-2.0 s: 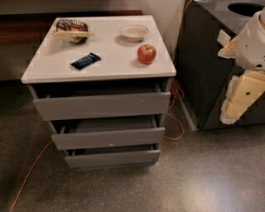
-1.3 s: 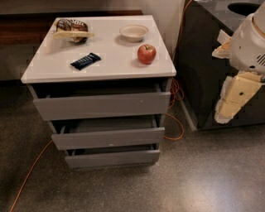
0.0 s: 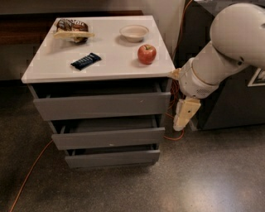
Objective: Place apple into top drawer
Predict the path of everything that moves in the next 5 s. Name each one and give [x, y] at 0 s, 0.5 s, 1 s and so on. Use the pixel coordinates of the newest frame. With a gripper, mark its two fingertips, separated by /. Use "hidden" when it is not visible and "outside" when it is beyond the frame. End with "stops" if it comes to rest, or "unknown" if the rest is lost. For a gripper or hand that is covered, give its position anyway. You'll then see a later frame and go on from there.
grey drawer: [102, 97] [102, 97] [102, 97] [102, 97] [102, 97] [102, 97] [102, 97] [102, 100] [102, 103] [102, 106] [101, 110]
robot gripper: [168, 75]/[177, 129] [159, 79]/[166, 129] [157, 81]/[161, 128] [150, 86]/[156, 129] [146, 87]/[152, 127] [142, 87]/[147, 123] [141, 89]/[144, 116] [143, 95]/[144, 114] [144, 100]/[144, 111] [147, 105]/[147, 115] [149, 110]/[149, 120]

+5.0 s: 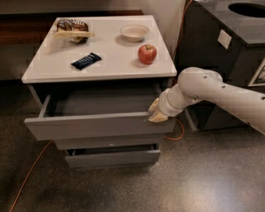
grey drawer: [101, 110] [101, 113] [100, 114] [100, 116] [100, 117] stops
robot gripper: [149, 110]/[149, 120] [149, 114]/[149, 124] [149, 116]/[149, 126] [148, 118]/[149, 127] [148, 120]/[148, 129] [147, 121]/[147, 130] [147, 121]/[147, 130] [146, 121]/[146, 131] [146, 121]/[146, 131] [146, 121]/[146, 131] [146, 122]/[146, 135]

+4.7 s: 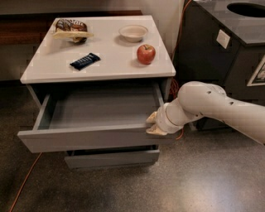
robot gripper: [146, 121]/[146, 131] [146, 122]/[146, 138] [143, 124]/[145, 161] [141, 122]/[143, 178] [140, 111]/[139, 167] [143, 97]/[137, 151] [149, 82]/[136, 132] [152, 73]/[135, 121] [155, 68]/[134, 109] [157, 60]/[134, 95] [158, 52]/[133, 82]

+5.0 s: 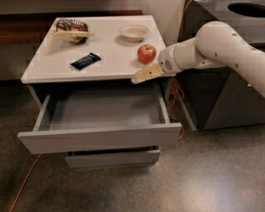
red apple: [147, 54] [147, 54] [147, 54] [146, 54] [144, 55] [139, 60] [133, 65] [130, 80] [128, 90] [125, 98] [124, 103]
robot gripper: [158, 52]/[133, 82] [156, 47]/[133, 71] [153, 44]/[133, 63] [148, 45]/[134, 59] [140, 48]/[135, 57] [135, 53]/[130, 63] [129, 57]/[124, 69] [126, 72]/[121, 84] [125, 83]/[119, 95] [124, 91]/[117, 103] [123, 96]/[116, 108]

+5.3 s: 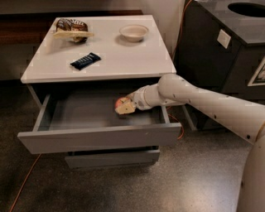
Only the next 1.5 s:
robot gripper: [123, 99]/[116, 111] [123, 99]/[116, 111] [123, 99]/[117, 111] [128, 96]/[116, 113]

